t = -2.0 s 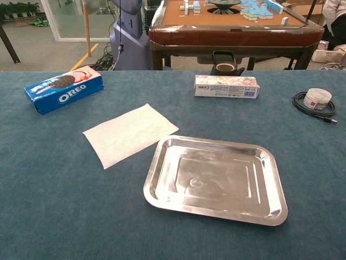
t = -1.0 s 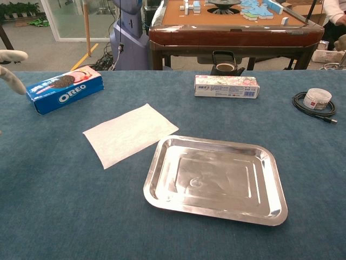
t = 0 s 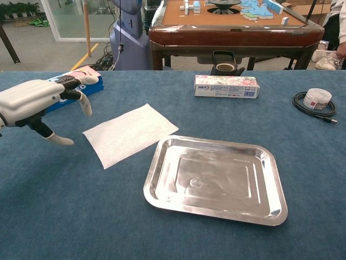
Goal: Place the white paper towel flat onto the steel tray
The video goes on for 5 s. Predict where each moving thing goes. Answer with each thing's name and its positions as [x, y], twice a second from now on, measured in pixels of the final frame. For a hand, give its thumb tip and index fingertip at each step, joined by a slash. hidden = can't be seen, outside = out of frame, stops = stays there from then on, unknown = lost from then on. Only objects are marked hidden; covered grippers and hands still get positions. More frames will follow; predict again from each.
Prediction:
white paper towel: [130, 134] [130, 134] [130, 134] [130, 134] [130, 134] [130, 134] [132, 133] [134, 133] [137, 132] [139, 129] [140, 126]
left robot hand: [72, 142]/[89, 114] [76, 149]/[96, 118] [79, 153]/[99, 123] [80, 155]/[99, 126] [84, 156]/[102, 127] [93, 154]/[109, 124] [101, 152]/[116, 124] [106, 153]/[119, 127] [111, 153]/[122, 129] [114, 145]/[124, 128] [115, 140]/[126, 129]

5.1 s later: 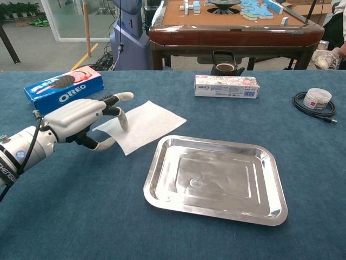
white paper towel: [141, 126] [138, 126] [136, 124] [141, 118] [155, 139] [173, 163] [187, 173] [196, 177] [206, 178] [215, 179] [222, 177]
left robot hand: [115, 139]/[126, 129] [115, 135]/[121, 133] [113, 126]/[118, 126] [119, 103]/[125, 105] [129, 113]/[136, 116] [140, 139]/[148, 143] [149, 153]/[157, 158] [154, 158]/[163, 162] [158, 163]/[171, 150] [165, 168]/[182, 139] [171, 162]/[186, 135]

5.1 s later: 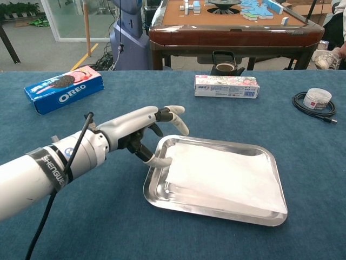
white paper towel: [224, 177] [227, 169] [231, 175] [232, 177] [232, 177] [232, 177] [232, 177] [232, 177] [232, 177] [229, 177] [222, 177]
left robot hand: [172, 160]/[187, 134] [176, 151]/[189, 123] [164, 145]/[179, 116] [153, 142]/[171, 110] [165, 144]/[190, 125] [180, 147]/[209, 143] [180, 155]/[203, 155] [179, 159]/[201, 160] [177, 166]/[198, 166] [170, 169]/[191, 168] [164, 170]/[184, 169]

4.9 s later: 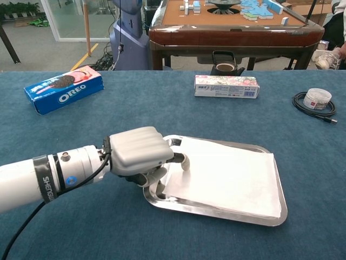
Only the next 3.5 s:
white paper towel: [224, 177] [216, 177] [213, 177] stops
left robot hand: [165, 170]/[185, 170] [158, 170]/[178, 169] [154, 170]/[173, 169] [151, 168]/[170, 168] [143, 155]/[163, 153] [111, 121]/[137, 114] [32, 94]/[60, 72] outside

